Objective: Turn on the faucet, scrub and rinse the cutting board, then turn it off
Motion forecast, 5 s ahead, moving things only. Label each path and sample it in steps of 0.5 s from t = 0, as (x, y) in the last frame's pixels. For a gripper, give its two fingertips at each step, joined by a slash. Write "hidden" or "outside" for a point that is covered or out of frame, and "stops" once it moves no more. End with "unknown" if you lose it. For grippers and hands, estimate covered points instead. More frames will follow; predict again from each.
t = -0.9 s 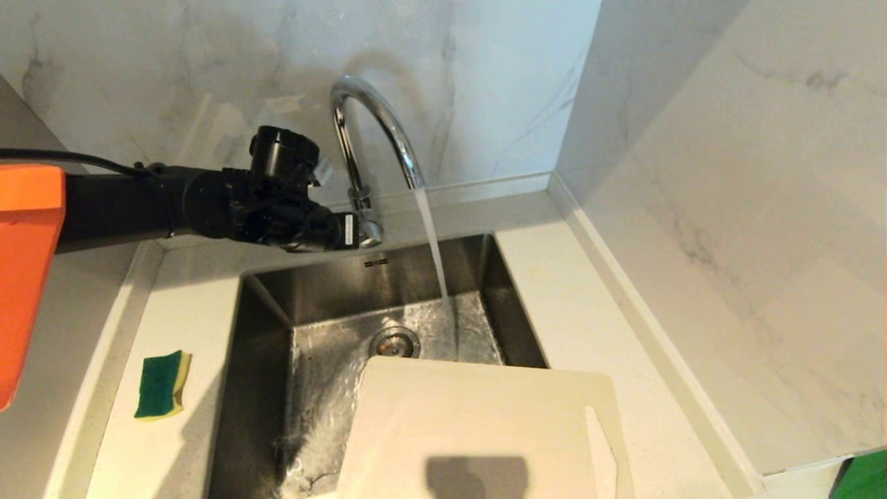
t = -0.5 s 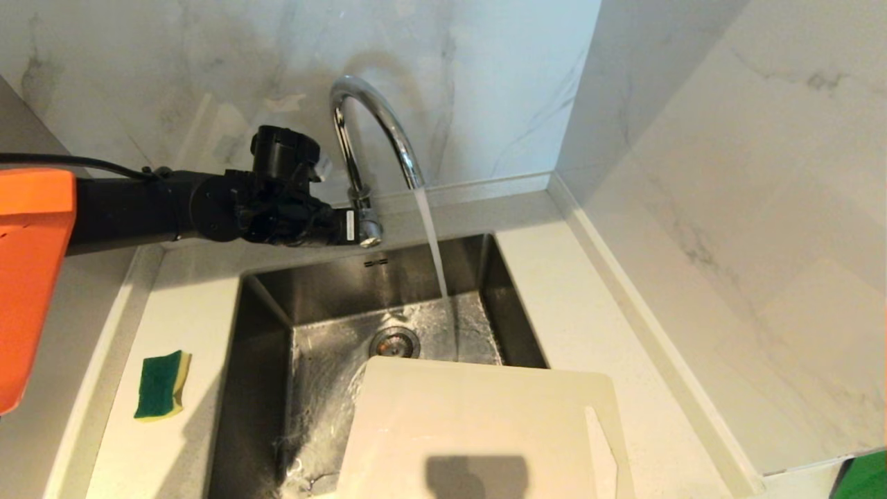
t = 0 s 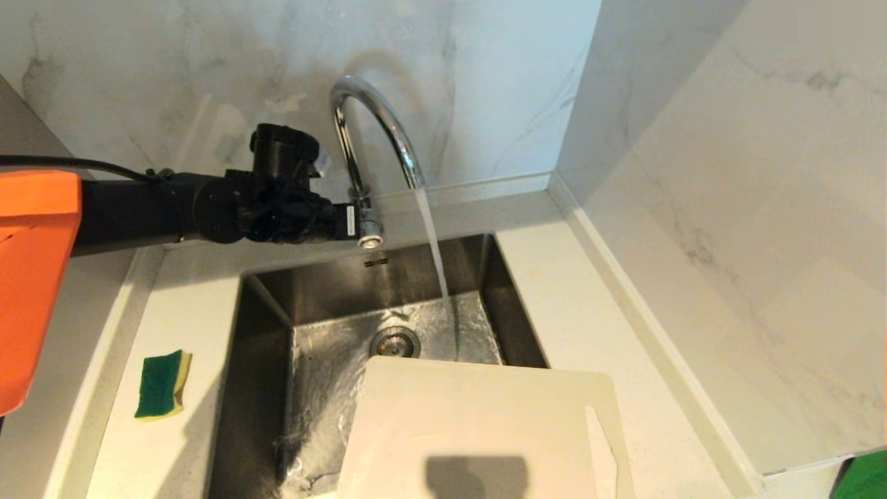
robot's left gripper: (347, 231)/(348, 231) (343, 224)/(344, 224) (332, 239)/(333, 239) (257, 286)/(258, 286) (158, 319)/(160, 319) (77, 334)/(78, 334) (13, 415)/(14, 415) outside outside outside outside

